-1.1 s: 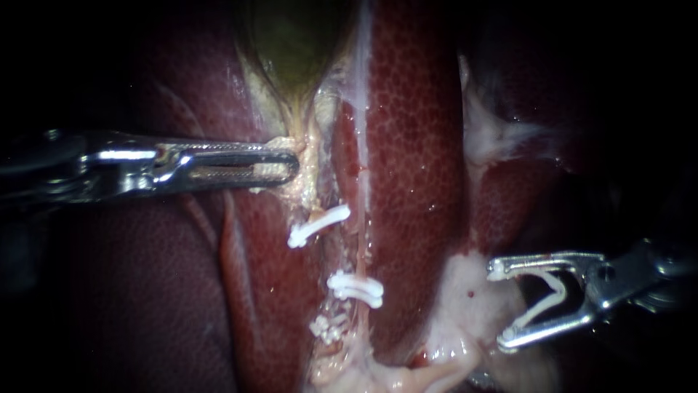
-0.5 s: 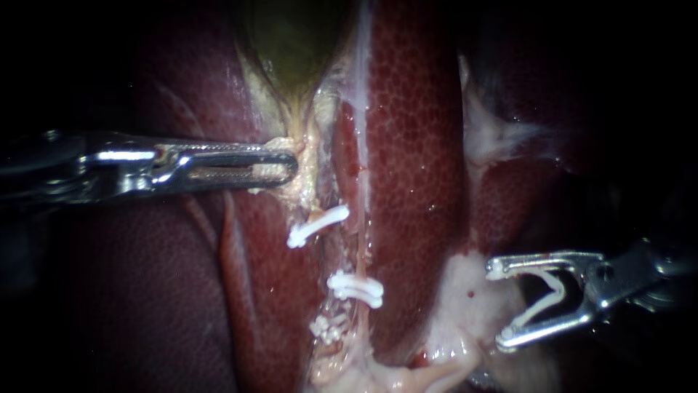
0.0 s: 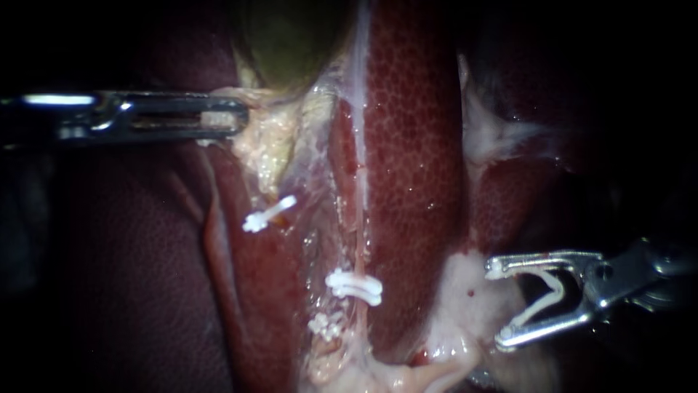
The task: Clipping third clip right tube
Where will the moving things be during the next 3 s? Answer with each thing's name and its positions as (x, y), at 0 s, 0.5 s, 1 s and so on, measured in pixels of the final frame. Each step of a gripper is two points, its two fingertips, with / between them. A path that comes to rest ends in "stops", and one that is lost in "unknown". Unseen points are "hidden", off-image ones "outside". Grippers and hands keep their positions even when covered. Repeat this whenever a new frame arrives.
white V-shaped surgical clip: (534, 296) (534, 296) (500, 273) (446, 254) (393, 243) (372, 246) (352, 249)
left gripper: (246, 119)/(244, 109) (216, 98)/(214, 88) stops
right gripper: (486, 264)/(496, 343) (485, 264)/(495, 343) (455, 244)/(461, 316) (408, 228)/(406, 292) (362, 222)/(352, 278) (342, 227)/(334, 278) (322, 231)/(315, 277)

